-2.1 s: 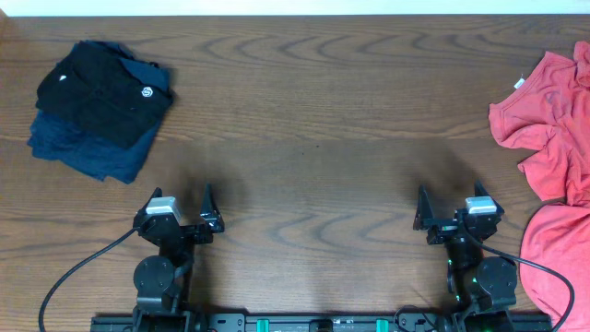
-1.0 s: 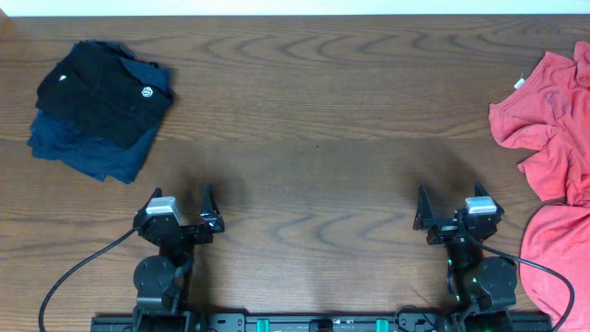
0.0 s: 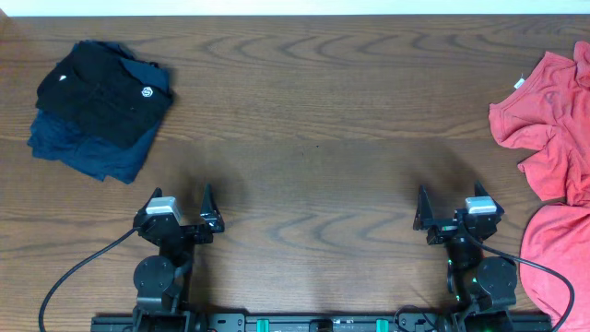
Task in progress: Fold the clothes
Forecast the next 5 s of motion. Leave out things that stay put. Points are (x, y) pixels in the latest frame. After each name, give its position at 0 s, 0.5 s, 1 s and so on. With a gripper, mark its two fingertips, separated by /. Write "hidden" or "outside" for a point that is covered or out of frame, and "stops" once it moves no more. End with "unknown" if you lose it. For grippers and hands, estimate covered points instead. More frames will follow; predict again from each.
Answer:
red T-shirt: (557, 171) (557, 171) (557, 171) (557, 171) (558, 171) (559, 171) (533, 174) (442, 177) (431, 177) stops
robot's left gripper: (162, 190)/(208, 185) (162, 190)/(208, 185) (166, 194)/(211, 186) (166, 177)/(213, 168) (169, 172)/(216, 163) (169, 174)/(216, 165) (169, 174)/(216, 165) (169, 175)/(216, 166) (181, 175)/(226, 167) (260, 186)/(298, 189) (324, 220)/(353, 222)
robot's right gripper: (421, 187)/(472, 183) (420, 187)/(470, 183) (423, 174)/(474, 172) (443, 143)/(490, 147) (461, 95)/(505, 101) (506, 131)/(532, 138) (444, 122)/(444, 122) (301, 188)/(301, 187) (349, 117)/(382, 104) (456, 131)/(497, 139) (465, 136)/(507, 146)

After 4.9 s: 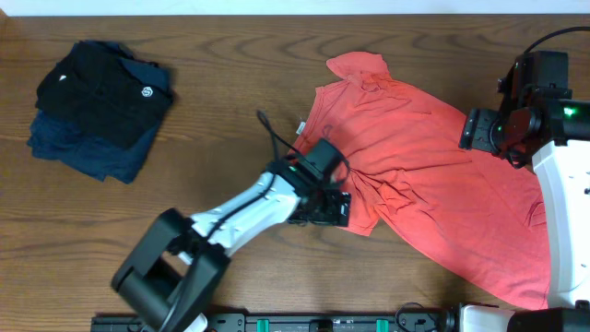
red T-shirt: (431, 177) (428, 180) (426, 182) (426, 182) (415, 181) (398, 179) (389, 179) (391, 158) (406, 133) stops
robot's left gripper: (315, 217)/(350, 219) (299, 249)/(300, 249) (282, 240)/(321, 238) (289, 217)/(325, 216) (310, 215)/(311, 215) (256, 187)/(257, 186) (252, 196)/(253, 196) (256, 185)/(257, 185) (276, 153)/(277, 153) (277, 163)/(278, 163) (275, 168)/(276, 168)
robot's right gripper: (465, 136)/(507, 146) (465, 136)/(509, 146) (466, 134)/(512, 146) (466, 137)/(512, 148) (466, 151)/(510, 163) (469, 212)/(469, 212) (447, 243)/(447, 243) (463, 188)/(464, 188) (477, 132)/(481, 134) (488, 161)/(505, 172) (493, 213)/(512, 239)

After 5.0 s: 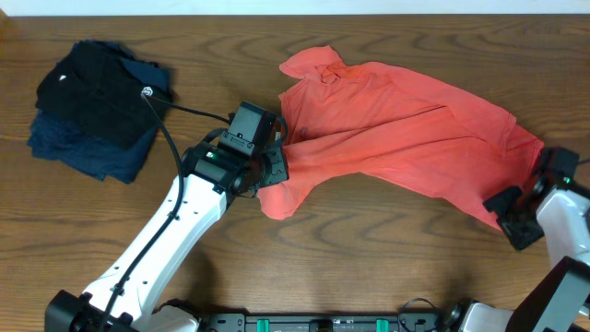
red T-shirt: (401, 133) (403, 135) (403, 136) (394, 138) (361, 148) (367, 159) (374, 124) (350, 59) (353, 63) (378, 135) (376, 138)
robot's left gripper: (275, 168)/(276, 168) (274, 168)/(275, 168) (274, 169)/(275, 169) (273, 162)/(274, 162) (231, 118)/(232, 118) (180, 78)/(181, 78) outside outside (235, 85)/(235, 85) (261, 203)/(262, 202) (262, 163)/(262, 163)
robot's right gripper: (493, 213)/(512, 239) (499, 218)/(513, 241) (510, 223)/(510, 223) (525, 207)/(525, 207) (585, 154)/(585, 154) outside outside outside outside (546, 213)/(546, 213) (531, 197)/(531, 197)

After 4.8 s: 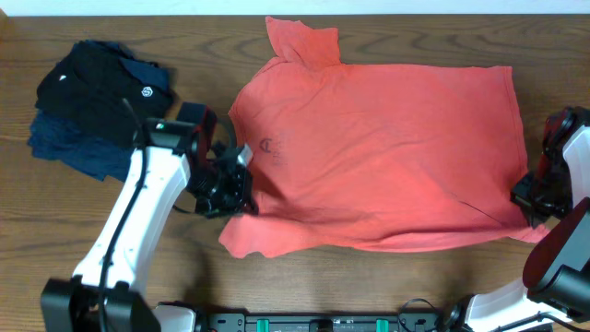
red T-shirt: (376, 148) (376, 124) (375, 124) (374, 124) (374, 124) (370, 146) (368, 166) (370, 175) stops
robot's left gripper: (256, 211)/(257, 211) (263, 125)/(264, 125) (262, 120)/(265, 119) (231, 151)/(251, 141) (223, 167)/(248, 156) (227, 184)/(228, 184) (214, 214)/(215, 213) (193, 182)/(228, 170) (230, 92)/(262, 87) (275, 78)/(302, 78) (297, 85)/(299, 85)
robot's right gripper: (535, 226)/(535, 226) (528, 151)/(528, 151) (518, 121)/(522, 123) (510, 168)/(529, 181) (509, 181)/(527, 195) (515, 205)/(515, 205) (527, 256)/(527, 256) (517, 213)/(553, 248) (501, 159)/(541, 188) (479, 159)/(520, 182) (482, 152)/(521, 173)

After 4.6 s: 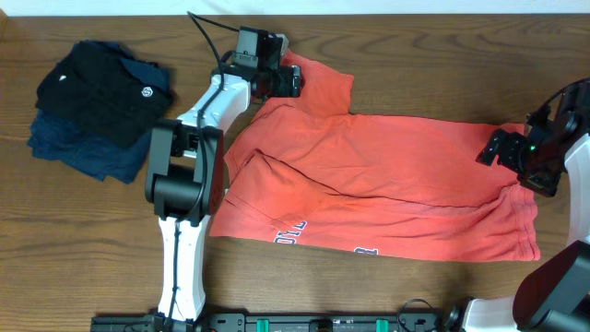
red T-shirt: (371, 177) (371, 179) (371, 180) (370, 183) (370, 192) (369, 200) (369, 209) (368, 213) stops
robot's left gripper: (276, 81)/(303, 81) (299, 84)/(300, 85) (285, 67)/(286, 66) (285, 78)/(286, 78) (271, 80)/(271, 79) (255, 126)/(256, 126) (248, 169)/(249, 169) (248, 200)/(249, 200) (224, 204)/(249, 203) (238, 186)/(261, 185) (239, 185)/(263, 184)
robot's right gripper: (478, 159)/(520, 182) (486, 146)/(522, 165) (496, 118)/(531, 137) (497, 125)/(512, 134) (504, 135)/(505, 136) (528, 175)/(528, 175) (531, 204)/(531, 204) (531, 209)/(541, 214) (531, 211)/(543, 217) (509, 210)/(533, 224) (496, 215)/(534, 240)

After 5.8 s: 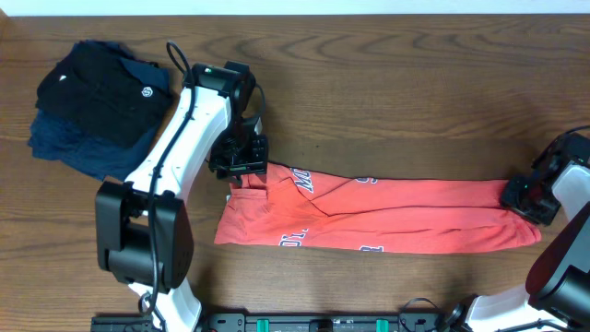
red T-shirt: (371, 211) (371, 211) (371, 207) (371, 188) (371, 167) (366, 165) stops
robot's left gripper: (244, 183)/(265, 181) (266, 200)/(284, 198) (258, 210)/(276, 210) (262, 171)/(277, 169) (267, 143)/(282, 140) (246, 168)/(268, 160) (234, 143)/(269, 130) (233, 148)/(268, 135) (232, 157)/(267, 144) stops
robot's right gripper: (506, 205)/(522, 214) (511, 207)/(523, 214) (515, 207)/(517, 208) (514, 184)/(515, 184) (501, 153)/(509, 157) (526, 155)/(551, 168) (499, 170)/(529, 182) (501, 178)/(512, 182) (509, 178)/(509, 178) (500, 165)/(533, 179) (504, 157)/(536, 170)

